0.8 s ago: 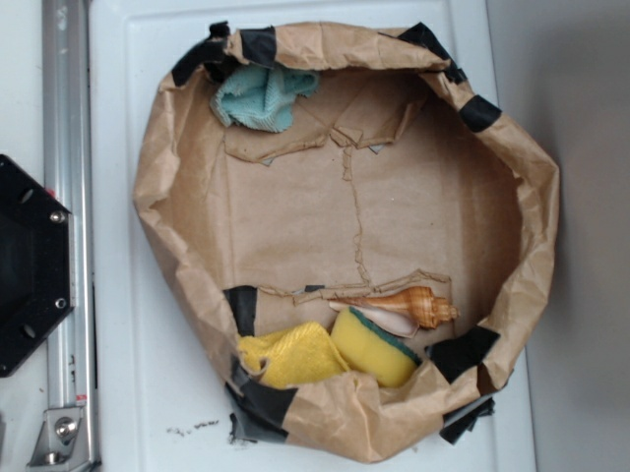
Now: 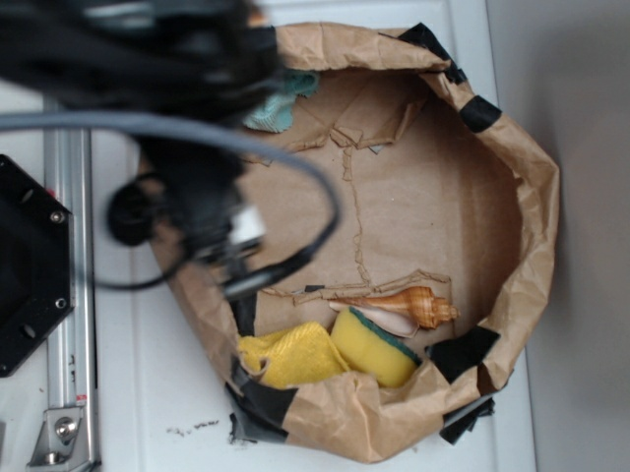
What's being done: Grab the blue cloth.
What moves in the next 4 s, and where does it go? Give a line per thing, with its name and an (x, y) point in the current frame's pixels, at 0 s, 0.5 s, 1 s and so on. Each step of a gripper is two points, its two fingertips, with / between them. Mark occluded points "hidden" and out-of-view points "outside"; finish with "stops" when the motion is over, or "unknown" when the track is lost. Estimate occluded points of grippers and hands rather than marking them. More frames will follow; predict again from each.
blue cloth: (262, 96) hidden hidden (262, 96) hidden hidden hidden hidden (242, 110)
black robot gripper: (215, 234)/(202, 84) (331, 273)/(333, 133) (281, 236)/(281, 103) (272, 187)/(272, 73) (262, 164)/(267, 78) (258, 145)/(264, 97) (258, 136)/(262, 115) (255, 133)/(259, 114) (250, 123)/(253, 103)

